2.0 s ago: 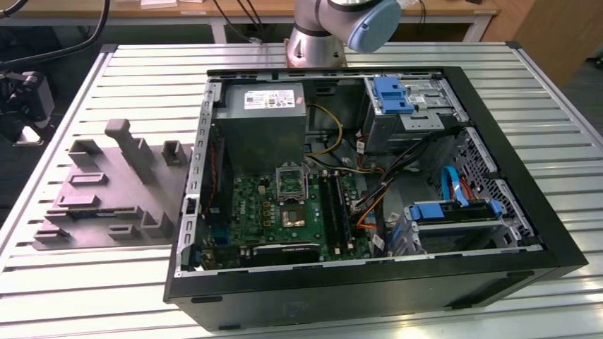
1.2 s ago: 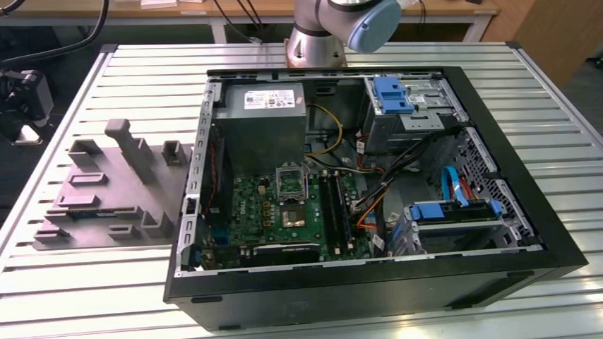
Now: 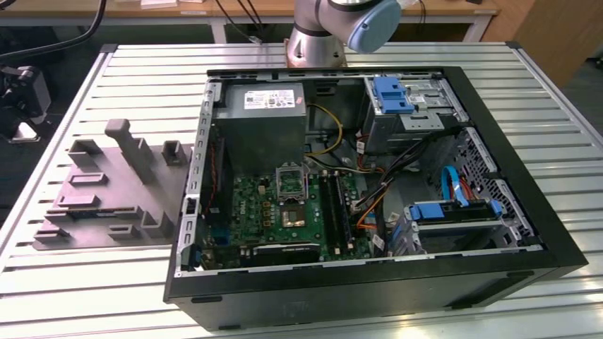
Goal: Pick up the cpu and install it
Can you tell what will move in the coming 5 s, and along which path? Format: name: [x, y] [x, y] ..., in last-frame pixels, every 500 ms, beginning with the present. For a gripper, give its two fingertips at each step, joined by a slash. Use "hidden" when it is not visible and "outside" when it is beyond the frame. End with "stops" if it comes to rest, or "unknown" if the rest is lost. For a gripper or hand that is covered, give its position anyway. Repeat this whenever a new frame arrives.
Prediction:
gripper: [51, 144]/[23, 145] [49, 142]/[22, 144] [48, 141]/[21, 143] [47, 140]/[19, 141] [46, 138]/[18, 140] [45, 138]/[17, 140] stops

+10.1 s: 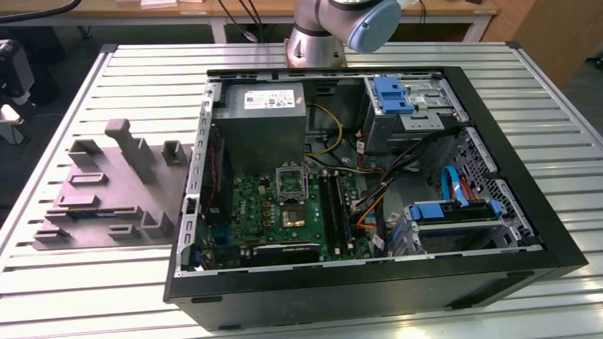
gripper: [34, 127]/[5, 129] [34, 126]/[5, 128] [32, 124]/[3, 126] [31, 124]/[2, 126] [30, 122]/[1, 124] [29, 121]/outside [28, 119]/outside [24, 116]/outside [22, 114]/outside stops

